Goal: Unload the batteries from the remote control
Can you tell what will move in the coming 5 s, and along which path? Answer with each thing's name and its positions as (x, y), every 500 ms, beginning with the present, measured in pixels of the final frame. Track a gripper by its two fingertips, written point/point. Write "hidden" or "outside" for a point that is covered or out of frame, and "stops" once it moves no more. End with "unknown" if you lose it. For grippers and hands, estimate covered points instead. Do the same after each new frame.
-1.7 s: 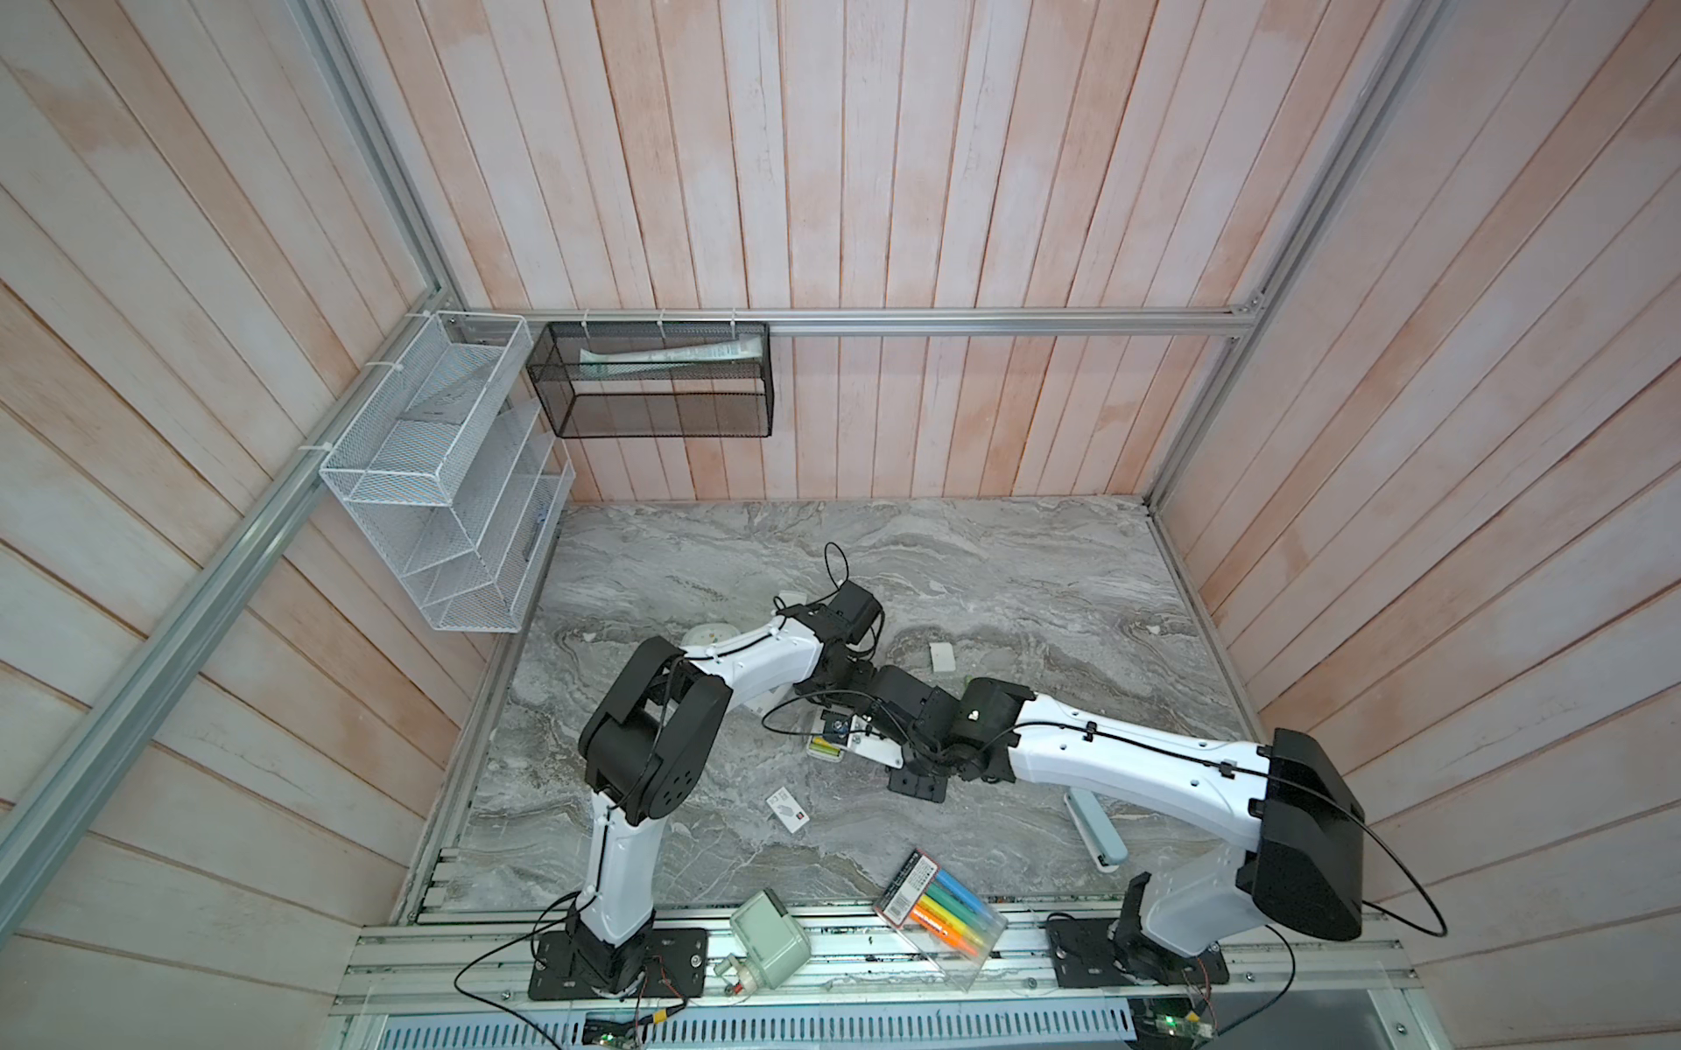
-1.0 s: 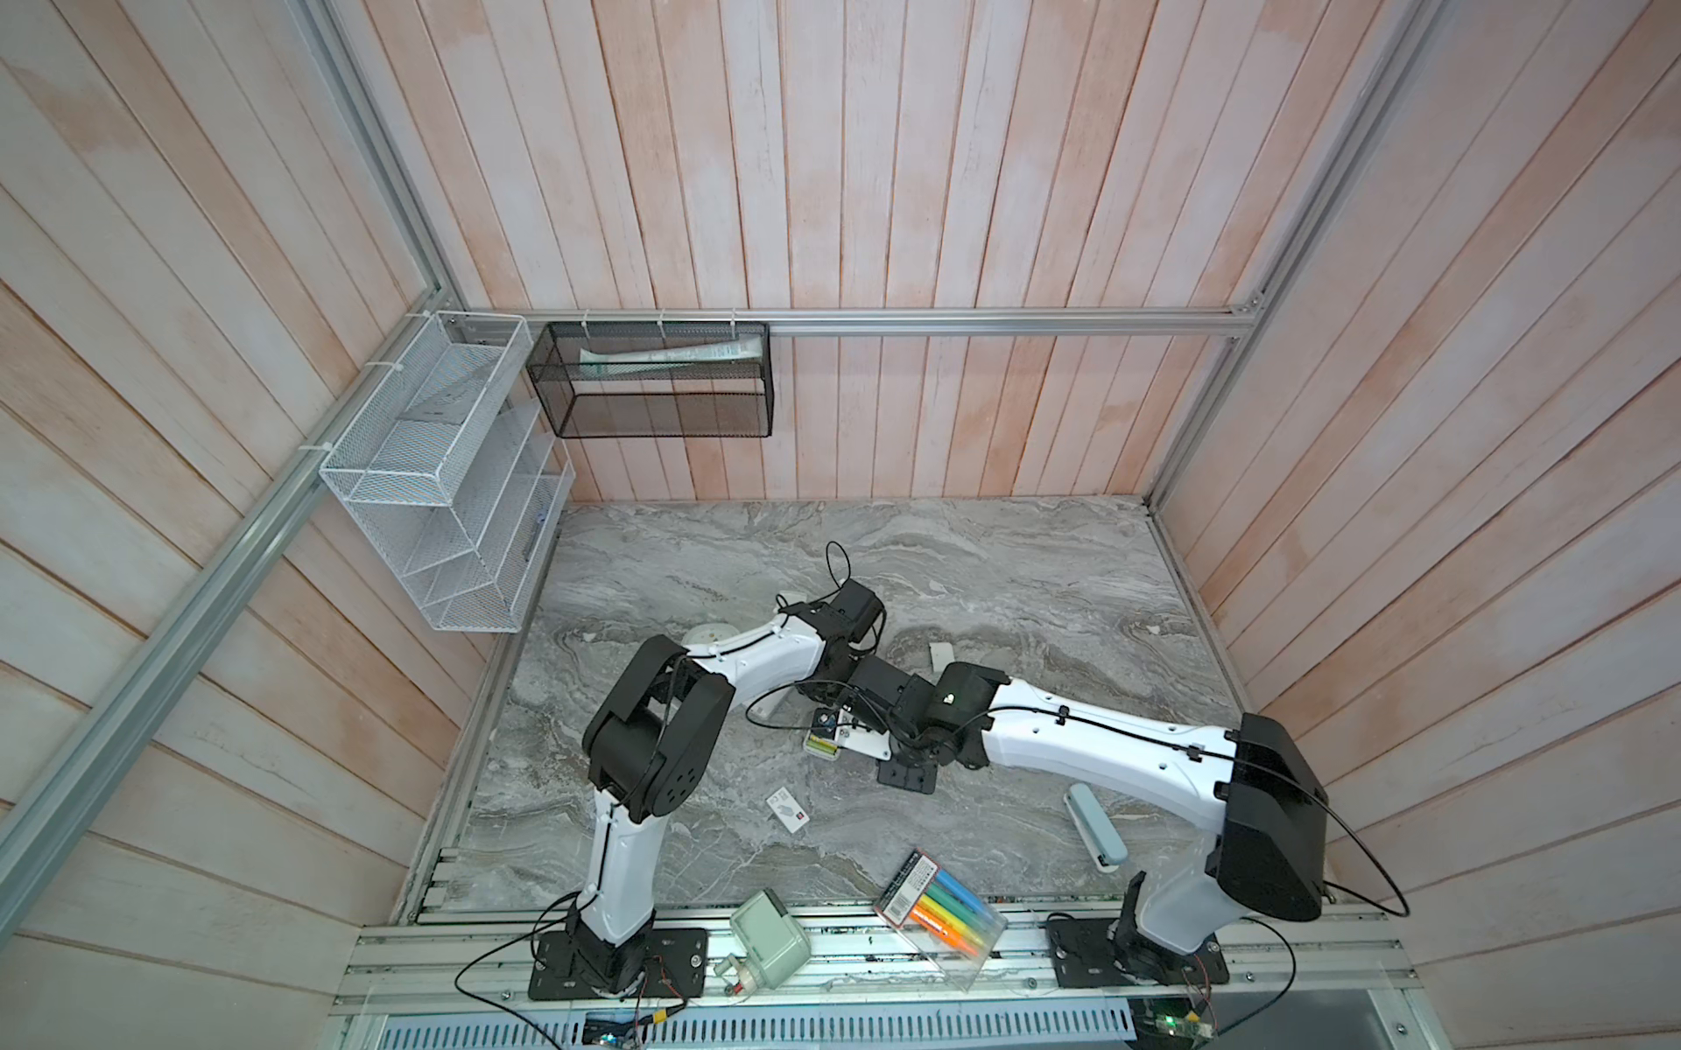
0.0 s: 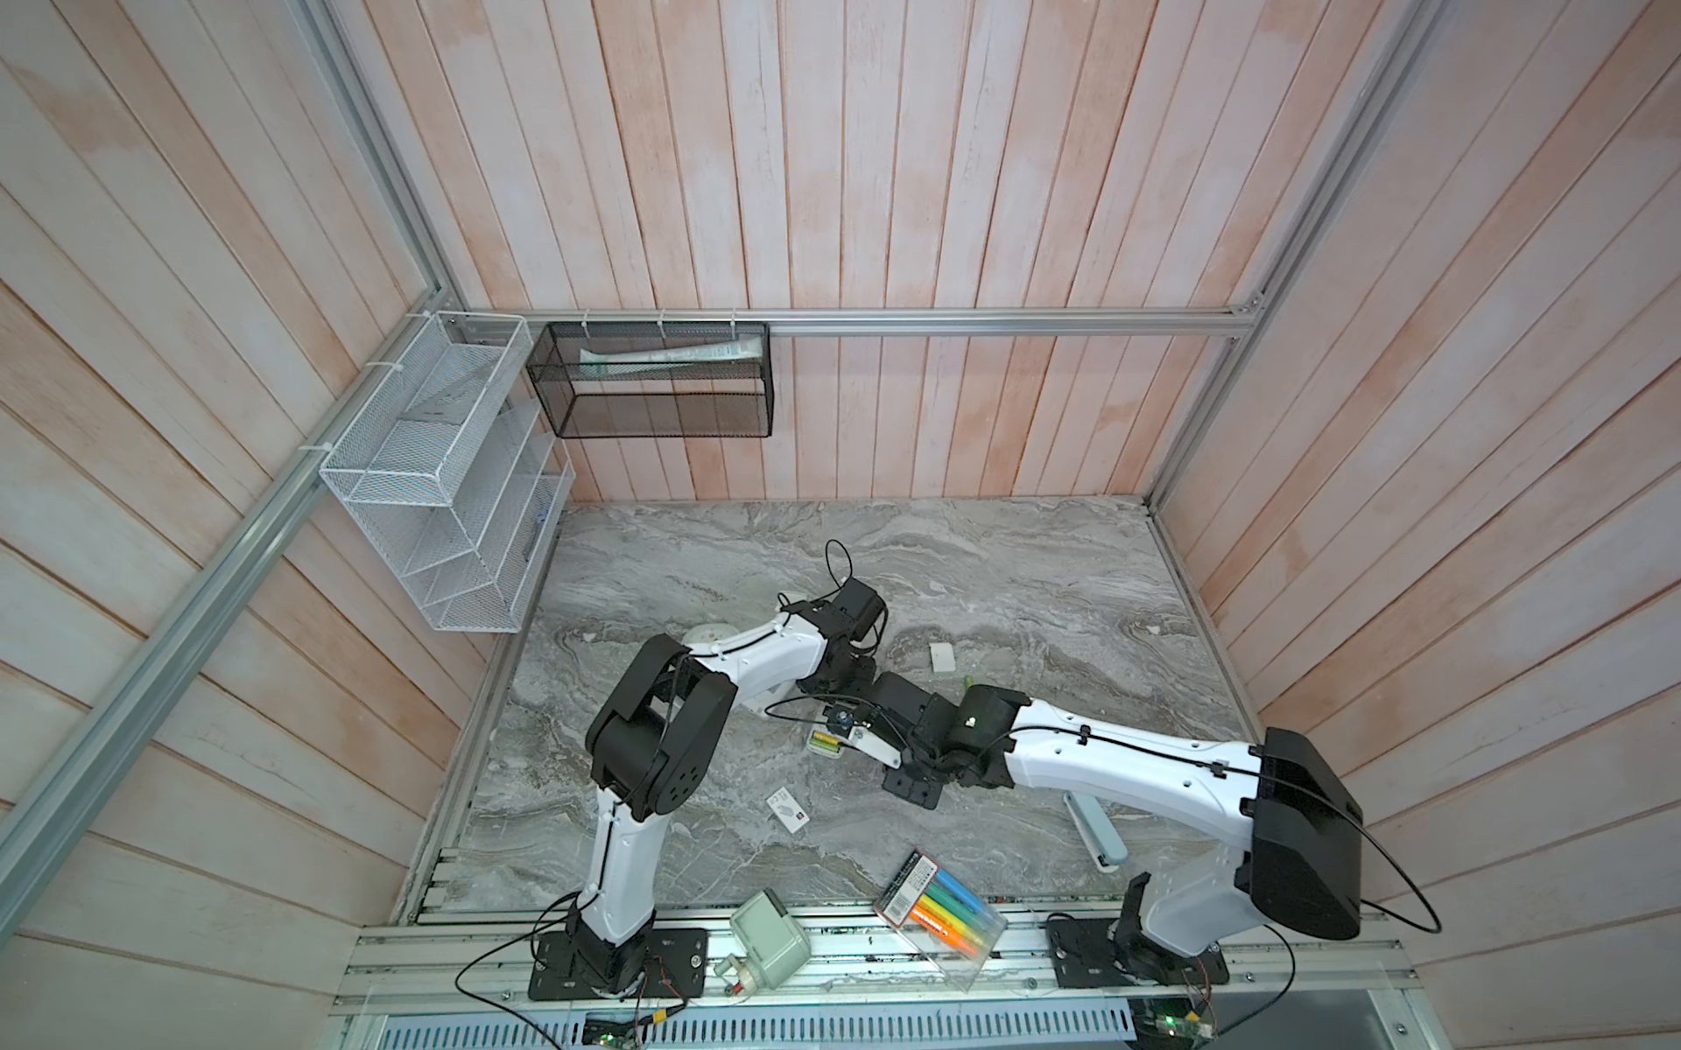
yellow battery: (825, 740) (829, 740) (828, 740) (826, 742) (823, 746) (825, 751) hidden (872, 714) stops
red-handled screwdriver: hidden hidden hidden (846, 751) (843, 759) (846, 761) (872, 761) (896, 753) (899, 747) (903, 741) (910, 738)
left gripper: (825, 696)/(859, 703) (830, 696)/(864, 705) (833, 696)/(867, 706) (833, 696)/(867, 701) (829, 696)/(864, 695) (827, 696)/(862, 693) (851, 698)/(864, 662) (854, 698)/(864, 659) (851, 695)/(861, 654) (849, 691)/(857, 649) (850, 709)/(863, 667)
right gripper: (883, 774)/(890, 759) (883, 772)/(890, 757) (886, 773)/(894, 758) (874, 773)/(883, 757) (858, 778)/(868, 762) (854, 780)/(864, 764) (875, 785)/(888, 769) (901, 780)/(914, 764) (907, 771)/(920, 757) (913, 763)/(926, 750) (920, 759)/(934, 746)

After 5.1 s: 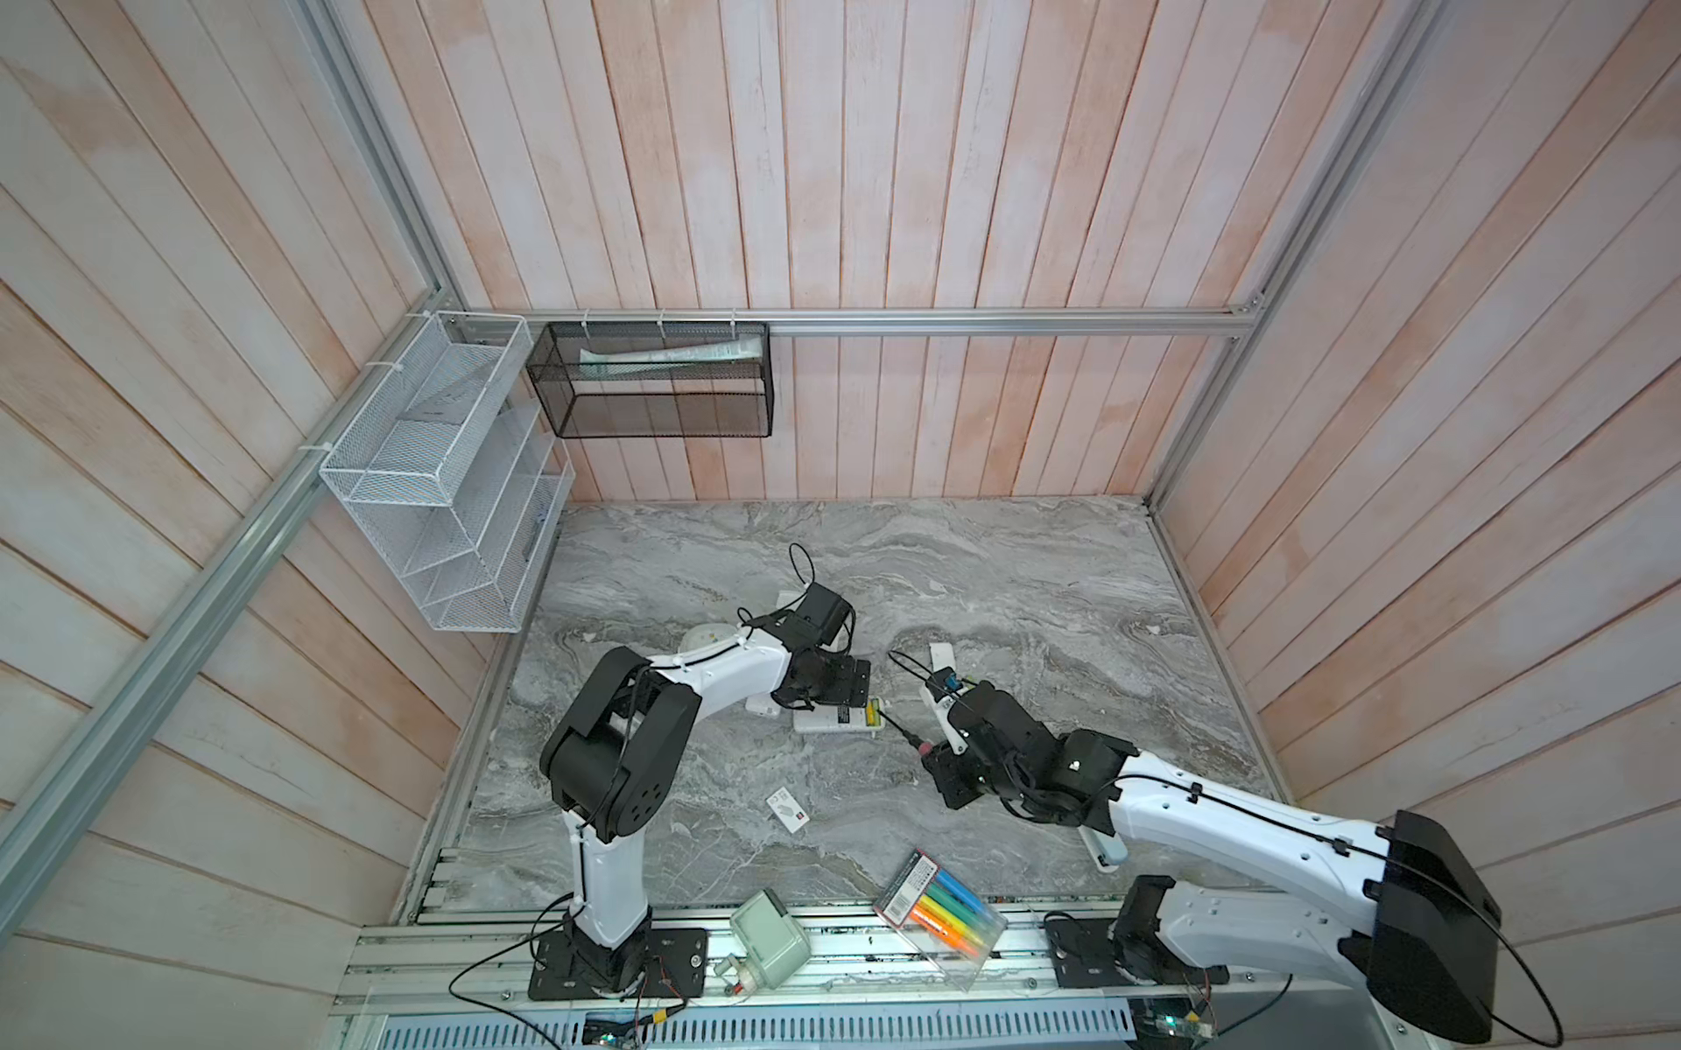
left gripper: (851, 714)/(864, 672) (846, 730)/(856, 690) (843, 738)/(846, 700) (840, 747)/(835, 710) stops

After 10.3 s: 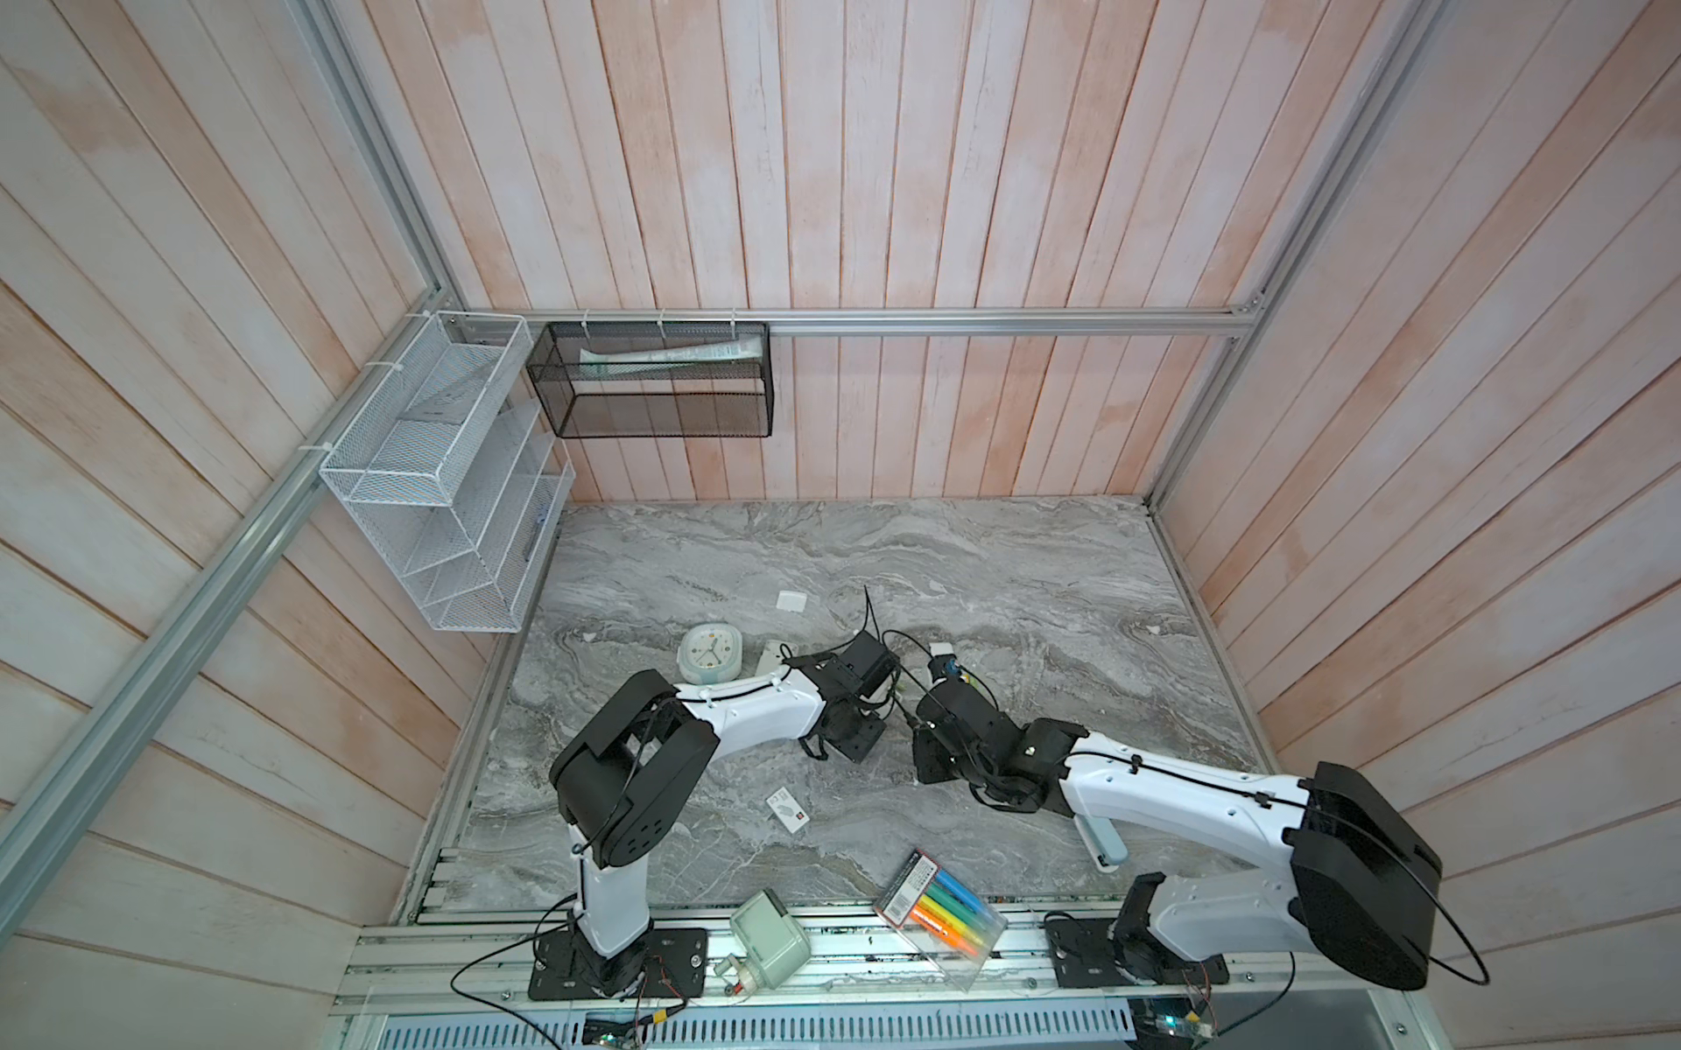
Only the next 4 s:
red-handled screwdriver: (917, 727) (953, 693) (974, 689) (995, 684) stops
left gripper: (864, 751)/(846, 714) (869, 753)/(848, 714) (869, 754)/(849, 714) (869, 756)/(851, 714) (856, 741)/(853, 698) (825, 716)/(841, 670) (759, 689)/(762, 639) (703, 687)/(694, 637) (691, 696)/(675, 643)
right gripper: (917, 745)/(932, 735) (953, 711)/(969, 703) (972, 709)/(988, 703) (991, 707)/(1006, 703) (997, 706)/(1015, 702) (996, 705)/(1013, 693) (1004, 696)/(1006, 657) (1032, 680)/(1037, 638) (1053, 693)/(1066, 640)

